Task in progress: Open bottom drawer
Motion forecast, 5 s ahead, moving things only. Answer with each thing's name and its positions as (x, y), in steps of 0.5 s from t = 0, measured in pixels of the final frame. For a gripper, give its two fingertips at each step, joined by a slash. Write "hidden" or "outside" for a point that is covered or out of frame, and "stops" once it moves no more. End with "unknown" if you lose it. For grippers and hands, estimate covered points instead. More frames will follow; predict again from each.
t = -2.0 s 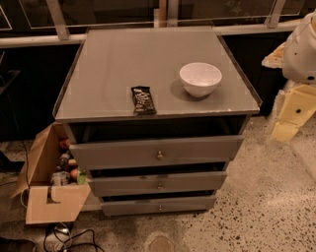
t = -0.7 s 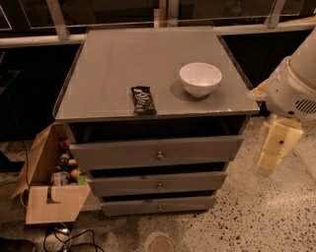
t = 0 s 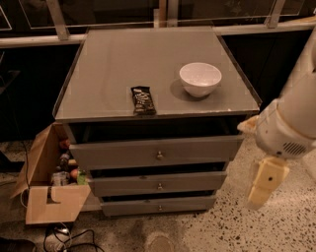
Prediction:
robot gripper with yellow fingers: (238, 127)/(251, 208) (231, 152)/(243, 233) (231, 157)/(238, 238) (235, 172)/(232, 248) (234, 183)/(228, 250) (232, 193)/(227, 250) (225, 201)/(221, 250) (224, 204)/(219, 250) (221, 213)/(214, 250) (217, 214)/(207, 250) (210, 213)/(200, 250)

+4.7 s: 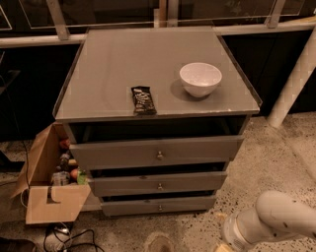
robot gripper with yellow fingers: (216, 215)/(206, 250) (206, 212)/(197, 250) (199, 210)/(190, 250) (197, 209)/(186, 250) (197, 211)/(184, 250) (197, 210)/(182, 250) (195, 207)/(178, 250) (194, 204)/(176, 249) (194, 204)/(174, 248) (192, 204)/(173, 246) (190, 202)/(170, 241)

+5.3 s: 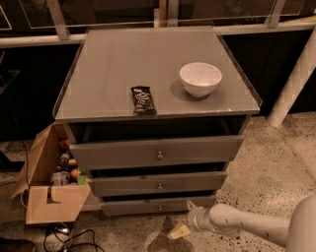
robot gripper with yellow fingers: (188, 200)/(168, 237) (187, 199)/(166, 233) (186, 197)/(166, 229) (186, 195)/(166, 226) (187, 193)/(166, 222) (185, 194)/(166, 225) (187, 197)/(169, 233) (188, 203)/(171, 240) (186, 201)/(170, 237) (184, 199)/(168, 234) (182, 197)/(166, 232)

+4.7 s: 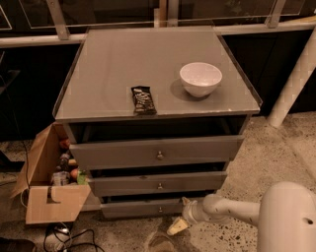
grey wooden drawer with knob: (159, 205) (159, 205) (159, 205) (159, 206) (159, 207) (158, 209) (158, 211) stops
robot gripper with yellow fingers: (183, 198)/(168, 233) (181, 196)/(166, 231) (179, 194)/(163, 228) (179, 197)/(165, 232) (180, 199)/(167, 236) (180, 202)/(168, 240) (182, 209)/(169, 247) (184, 213)/(170, 250) (183, 210)/(170, 249) (183, 206)/(170, 246) (183, 207)/(170, 246)

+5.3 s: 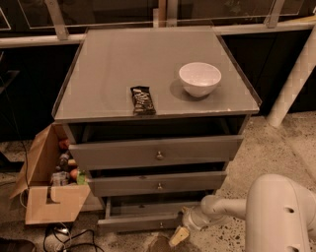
grey wooden drawer with knob: (158, 213) (158, 213) (158, 215) (158, 216) (159, 219) stops
robot gripper with yellow fingers: (183, 207)/(170, 245) (184, 208)/(170, 246) (185, 211)/(171, 250) (186, 216)/(174, 250) (189, 227)/(180, 250) (190, 231)/(182, 250) (187, 222)/(179, 250) (185, 217)/(176, 250) (184, 216)/(175, 250) (184, 216)/(175, 250) (182, 221)/(175, 250)

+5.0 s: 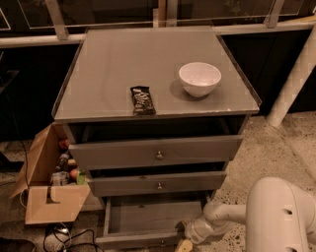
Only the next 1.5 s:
robot gripper with yellow fingers: (182, 221)/(175, 250) (184, 226)/(177, 250) (189, 235)/(182, 250) (193, 242)/(187, 250)

